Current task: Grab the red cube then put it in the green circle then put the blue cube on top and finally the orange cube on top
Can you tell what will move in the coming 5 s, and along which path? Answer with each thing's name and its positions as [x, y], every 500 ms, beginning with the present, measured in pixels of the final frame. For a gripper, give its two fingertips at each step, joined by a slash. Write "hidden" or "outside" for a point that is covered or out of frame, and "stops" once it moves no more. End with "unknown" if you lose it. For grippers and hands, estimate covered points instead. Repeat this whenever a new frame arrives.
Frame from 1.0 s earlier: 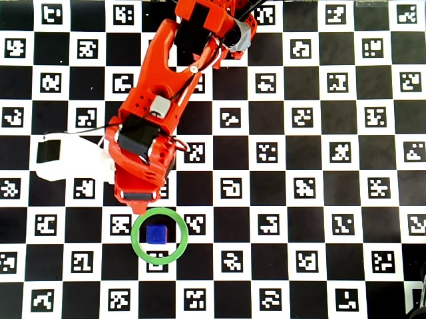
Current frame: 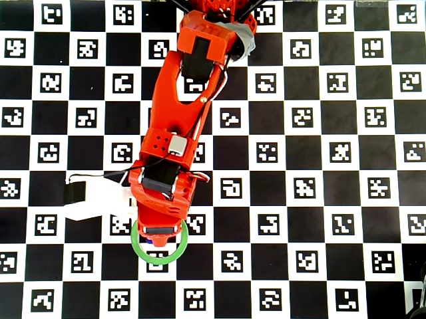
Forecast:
red robot gripper: [159, 243]/[158, 223] [157, 247]/[156, 227] [157, 248]/[156, 228] [157, 247]/[155, 227] [157, 249]/[154, 227] [157, 263]/[154, 226] [160, 265]/[157, 220] [167, 251]/[164, 204] [179, 203]/[177, 177] [192, 156]/[190, 151] [202, 147]/[199, 144]

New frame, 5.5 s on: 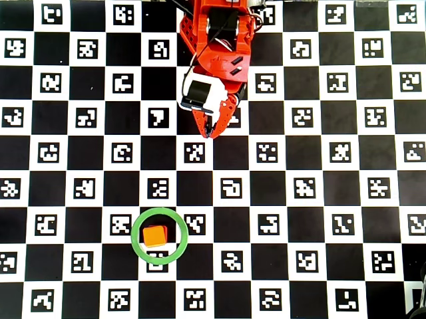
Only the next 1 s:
red robot gripper: [211, 138]/[207, 138] [210, 130]/[206, 129] [209, 122]/[205, 121]

